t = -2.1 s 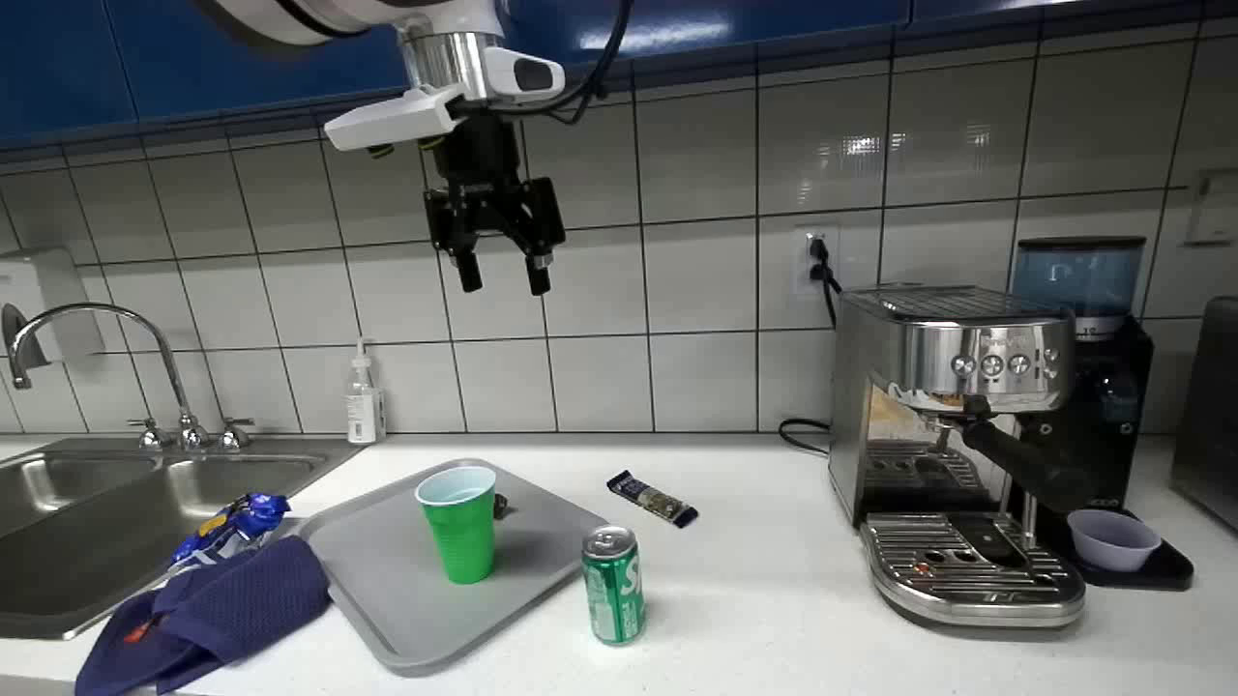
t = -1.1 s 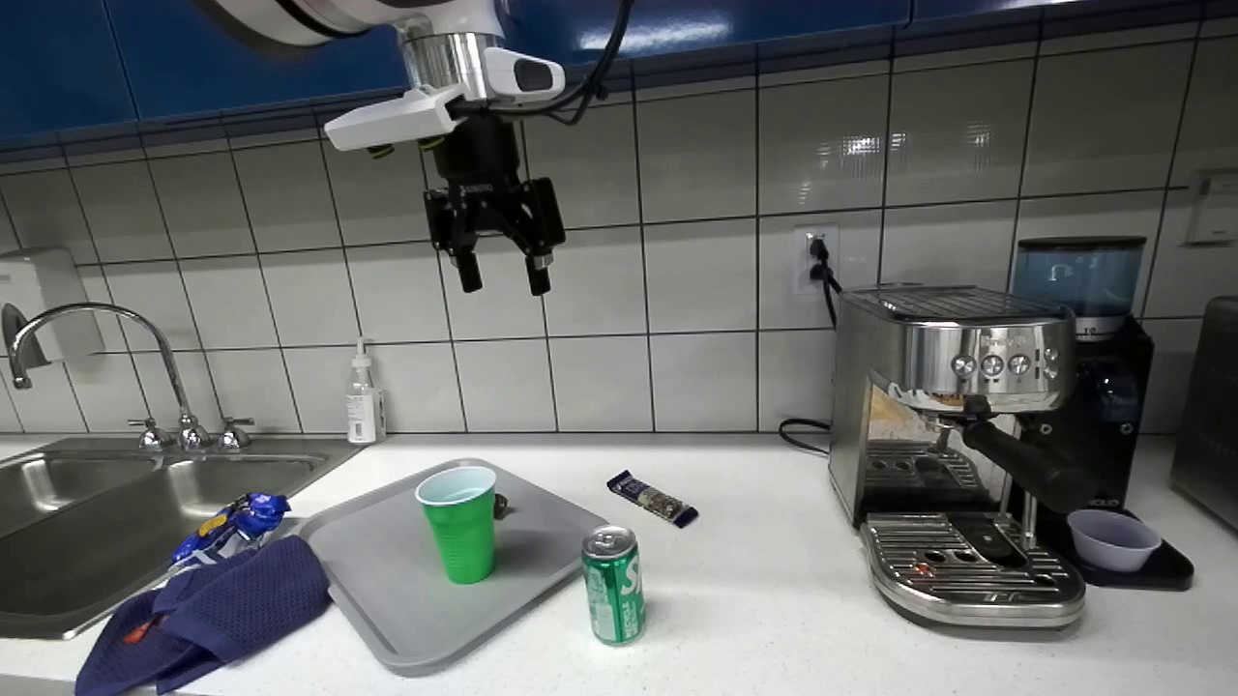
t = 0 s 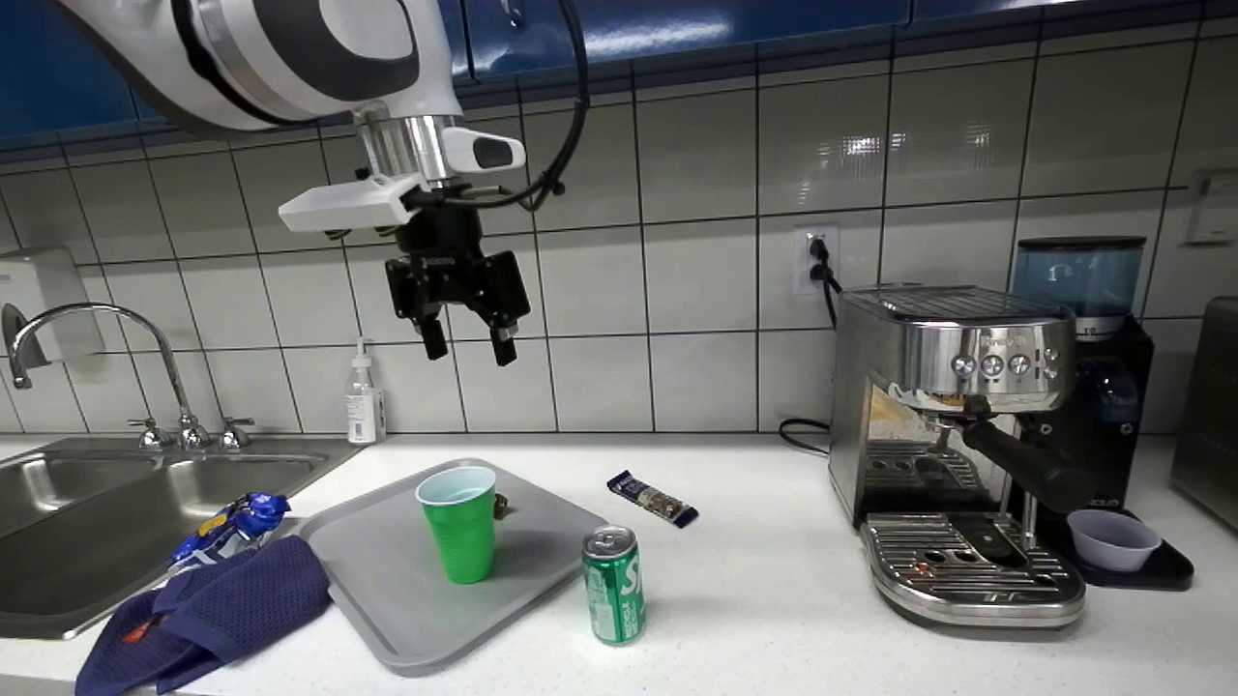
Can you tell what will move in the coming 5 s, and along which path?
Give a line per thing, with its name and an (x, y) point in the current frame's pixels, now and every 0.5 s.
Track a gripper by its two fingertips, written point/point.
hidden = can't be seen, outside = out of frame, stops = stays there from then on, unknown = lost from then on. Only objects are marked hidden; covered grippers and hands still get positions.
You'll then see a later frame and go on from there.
green plastic cup: (460, 522) (460, 522) (460, 522) (460, 522) (460, 522) (460, 522) (461, 523) (462, 524) (471, 524) (478, 516) (499, 500)
gripper: (509, 360)/(442, 358) (499, 398)/(433, 394) (495, 433)/(432, 427) (502, 460)/(442, 457) (498, 486)/(440, 483) (511, 496)/(455, 492) (519, 500)/(463, 497) (512, 507)/(483, 507) (502, 504)/(498, 504) (501, 495)/(498, 495) (506, 469)/(503, 469)

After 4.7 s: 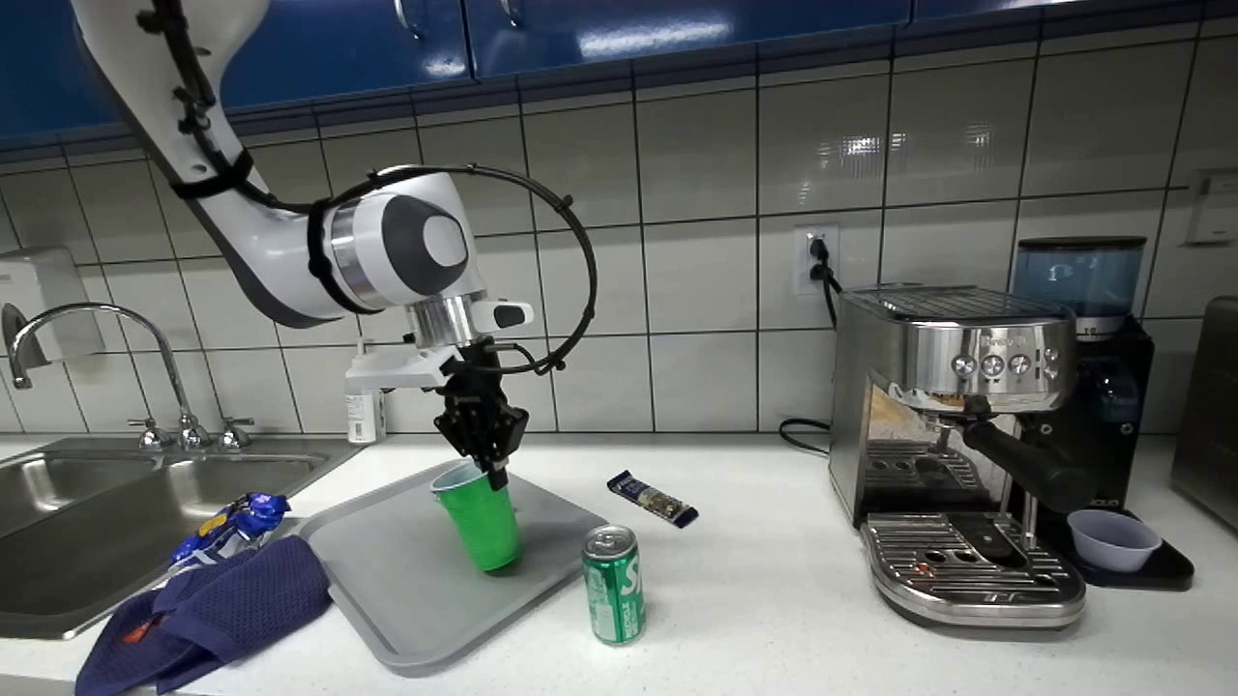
green plastic cup: (480, 512) (509, 494) (538, 476) (574, 494) (610, 512) (646, 531) (653, 532) stops
gripper: (501, 488)/(497, 488) (515, 464)/(511, 463) (558, 454)/(555, 454) (597, 456)/(595, 455) (637, 483)/(634, 482) (667, 513)/(664, 512) (678, 519)/(671, 515) (691, 520)/(657, 501) (685, 473)/(633, 453) (640, 433)/(585, 419) (569, 417)/(513, 410)

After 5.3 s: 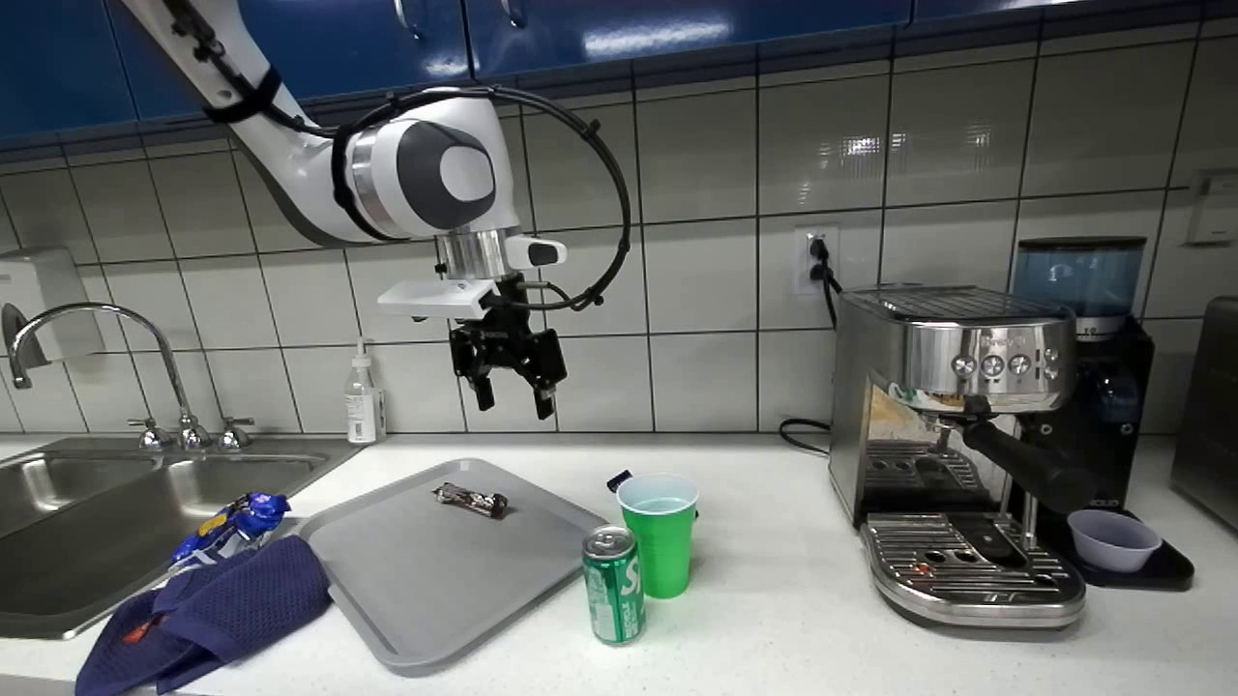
gripper: (546, 416)/(489, 411) (544, 416)/(487, 411) (530, 437)/(477, 429) (486, 470)/(446, 458) (470, 484)/(444, 470) (469, 491)/(453, 475) (466, 496)/(456, 477) (462, 502)/(460, 482) (460, 512)/(464, 491) (462, 515)/(465, 494) (464, 516)/(466, 502)

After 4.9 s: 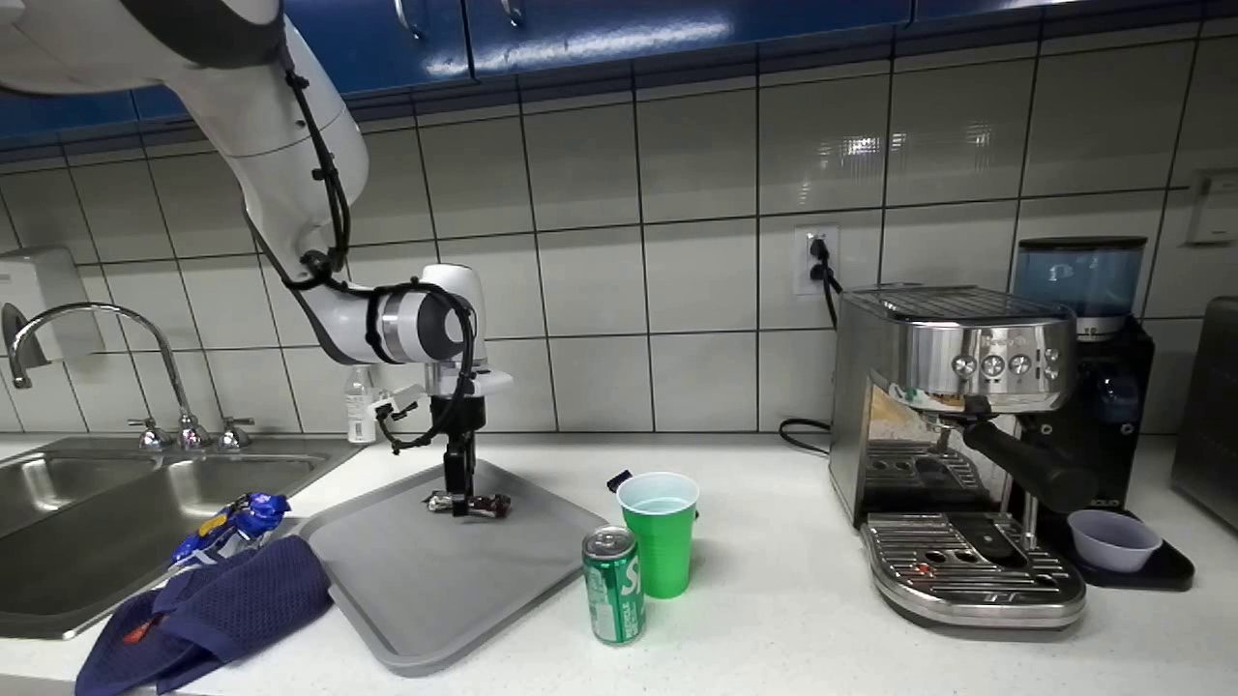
brown and silver candy bar: (468, 505) (466, 504) (470, 503) (483, 488) (501, 472) (516, 466) (529, 466) (540, 468) (550, 474) stops
gripper: (464, 516)/(466, 501) (466, 513)/(466, 510) (469, 511)/(469, 508) (481, 497)/(482, 494) (502, 483)/(502, 480) (517, 472)/(518, 470) (528, 475)/(529, 472) (542, 477)/(543, 474) (551, 481)/(555, 477) (546, 479)/(560, 466) (537, 473)/(554, 456)

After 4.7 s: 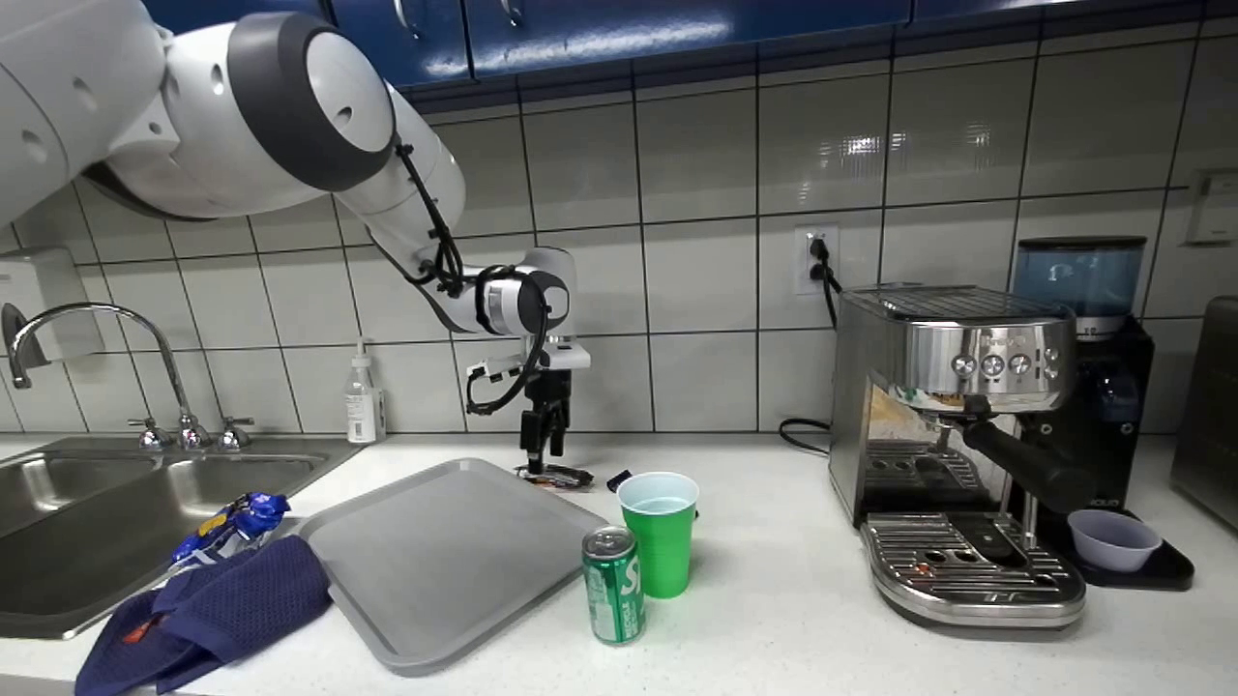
gripper: (540, 476)/(556, 459) (542, 471)/(558, 454) (562, 467)/(579, 450) (577, 467)/(595, 450) (576, 467)/(595, 450) (588, 465)/(608, 446) (622, 465)/(646, 443) (642, 467)/(670, 443) (641, 481)/(671, 456) (635, 489)/(665, 465) (629, 500)/(660, 474)

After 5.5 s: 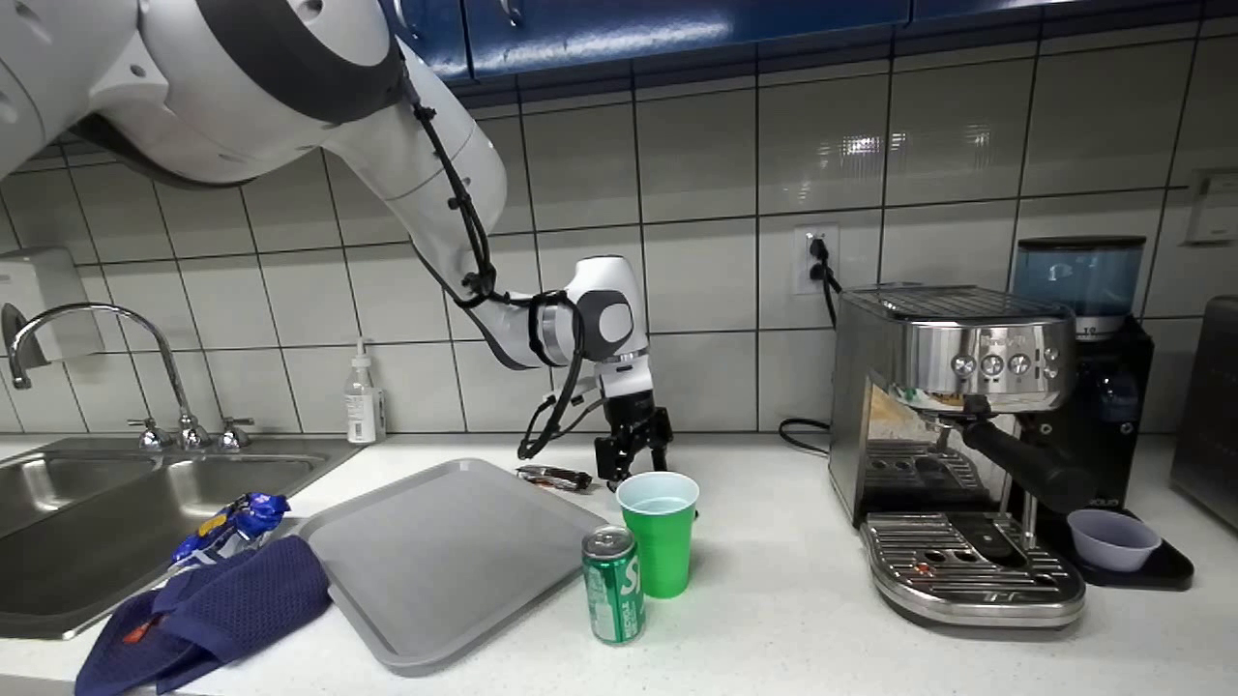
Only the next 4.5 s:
dark blue snack bar: (652, 499) (652, 499) (652, 499) (655, 496) (654, 486) (651, 473) (648, 460) (629, 454) (609, 458) (589, 467)
gripper: (629, 502)/(660, 476) (628, 502)/(661, 476) (628, 503)/(662, 478) (640, 503)/(655, 492) (646, 497)/(657, 488) (650, 480)/(660, 472) (639, 467)/(647, 459) (619, 460)/(626, 451) (596, 466)/(601, 457) (579, 478)/(583, 468)

